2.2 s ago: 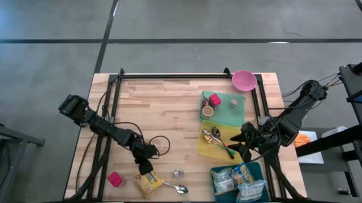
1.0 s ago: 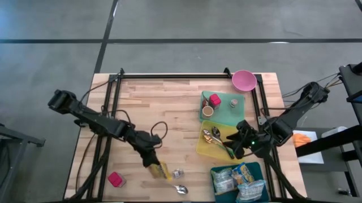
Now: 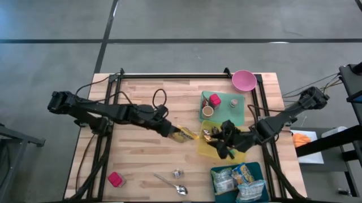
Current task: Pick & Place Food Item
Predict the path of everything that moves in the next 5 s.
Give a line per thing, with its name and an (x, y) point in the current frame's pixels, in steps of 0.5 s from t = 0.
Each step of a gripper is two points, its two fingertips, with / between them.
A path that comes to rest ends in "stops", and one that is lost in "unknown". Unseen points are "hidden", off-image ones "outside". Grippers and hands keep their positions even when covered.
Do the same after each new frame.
yellow ramen packet: (183, 134) (184, 134) (184, 134) (184, 134) (184, 134) (183, 135) (183, 137) (188, 140) (206, 150) (220, 165) (232, 180)
robot's left gripper: (180, 131)/(180, 131) (181, 129)/(181, 129) (182, 128)/(182, 128) (182, 129)/(182, 129) (182, 129)/(182, 129) (182, 130)/(182, 130) (181, 130)/(182, 131) (181, 128)/(183, 130) (181, 125)/(184, 126) (179, 121)/(181, 122) (179, 120)/(181, 122)
robot's right gripper: (208, 143)/(211, 137) (200, 136)/(204, 130) (196, 141)/(201, 132) (193, 143)/(198, 132) (193, 142)/(196, 133) (194, 139)/(195, 136) (195, 140)/(195, 140) (196, 144)/(196, 144) (205, 151)/(205, 151) (227, 164)/(227, 164) (240, 183)/(240, 183)

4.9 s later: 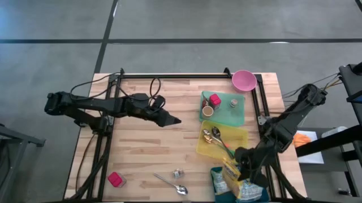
yellow ramen packet: (232, 178) (231, 187) (229, 190) (227, 190) (226, 185) (226, 178) stops
robot's left gripper: (179, 120)/(181, 122) (178, 120)/(181, 121) (178, 120)/(181, 122) (178, 120)/(181, 122) (178, 120)/(181, 122) (178, 120)/(181, 122) (178, 120)/(181, 122) (178, 120)/(181, 122) (177, 121)/(181, 123) (177, 126)/(179, 128) (175, 135)/(176, 141)
robot's right gripper: (238, 180)/(238, 180) (239, 195)/(239, 194) (237, 197)/(237, 197) (237, 187)/(237, 187) (234, 178)/(234, 178) (233, 171)/(233, 171) (233, 168)/(233, 168) (234, 169)/(234, 169) (233, 172)/(234, 168) (234, 175)/(236, 167) (236, 175)/(238, 167)

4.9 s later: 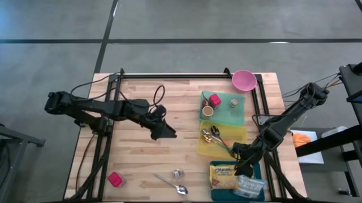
small glass shaker: (178, 174) (178, 174) (178, 174) (178, 174) hidden hidden hidden hidden hidden (184, 174) (194, 170)
robot's left gripper: (176, 133)/(177, 137) (174, 147)/(174, 157) (177, 160)/(179, 171) (176, 165)/(178, 177) (176, 167)/(179, 179) (176, 168)/(178, 179) (176, 167)/(178, 179) (175, 168)/(177, 178) (176, 170)/(178, 178) (180, 171)/(183, 179) (191, 168)/(193, 175)
robot's right gripper: (235, 175)/(237, 167) (238, 174)/(240, 167) (226, 165)/(226, 157) (224, 164)/(224, 155) (225, 164)/(224, 155) (225, 164)/(224, 155) (225, 164)/(224, 155) (225, 164)/(224, 155) (226, 164)/(224, 155) (226, 165)/(223, 155) (225, 167)/(219, 156)

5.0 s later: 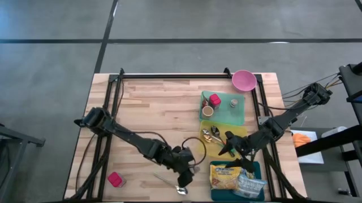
small glass shaker: (194, 170) (205, 167) (210, 161) (209, 161) (209, 161) (209, 161) (210, 162) (212, 160) (213, 159) (215, 155) (216, 138)
robot's left gripper: (191, 168)/(193, 175) (206, 165)/(208, 171) (207, 163)/(207, 168) (207, 162)/(206, 167) (207, 163)/(206, 167) (207, 163)/(206, 168) (208, 163)/(206, 168) (208, 163)/(206, 167) (208, 160)/(207, 167) (203, 147)/(202, 157) (186, 121)/(189, 134)
robot's right gripper: (225, 167)/(219, 156) (223, 167)/(216, 154) (220, 167)/(213, 153) (213, 169)/(207, 155) (213, 170)/(206, 156) (211, 167)/(208, 159) (212, 169)/(207, 158) (212, 167)/(208, 160) (213, 168)/(209, 160) (217, 162)/(215, 154) (215, 143)/(216, 136)

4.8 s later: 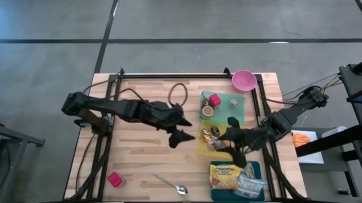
small glass shaker: (215, 145) (216, 127) hidden hidden hidden hidden hidden hidden hidden hidden hidden
robot's left gripper: (192, 127)/(195, 139) (174, 122)/(174, 138) (161, 125)/(157, 140) (160, 126)/(156, 140) (160, 127)/(156, 141) (160, 127)/(156, 141) (160, 127)/(156, 141) (160, 128)/(156, 141) (160, 128)/(156, 142) (158, 135)/(152, 148) (159, 150)/(148, 158)
robot's right gripper: (217, 150)/(216, 143) (214, 131)/(216, 126) (223, 119)/(228, 116) (231, 110)/(236, 108) (228, 113)/(234, 111) (231, 114)/(236, 112) (229, 115)/(234, 113) (228, 117)/(232, 114) (225, 118)/(234, 113) (224, 117)/(234, 112) (222, 120)/(231, 114)

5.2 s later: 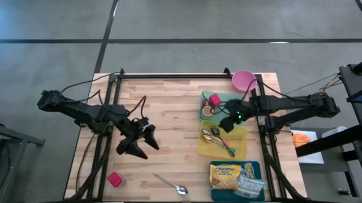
silver spoon: (173, 184) (173, 184) (173, 184) (173, 184) (173, 184) (173, 184) (173, 184) (172, 184) (172, 183) (174, 178) (178, 167)
robot's left gripper: (159, 150)/(147, 159) (152, 149)/(147, 162) (155, 160)/(146, 175) (169, 170)/(160, 185) (173, 172)/(165, 187) (171, 176)/(166, 187) (172, 174)/(167, 185) (170, 177)/(167, 185) (168, 180)/(168, 181) (166, 180)/(166, 181) (171, 174)/(171, 174)
robot's right gripper: (219, 126)/(227, 119) (214, 132)/(222, 125) (211, 133)/(219, 126) (210, 133)/(218, 126) (212, 133)/(217, 126) (212, 131)/(217, 124) (209, 132)/(214, 125) (209, 132)/(214, 125) (209, 132)/(214, 125) (211, 140)/(215, 131) (207, 152)/(210, 143)

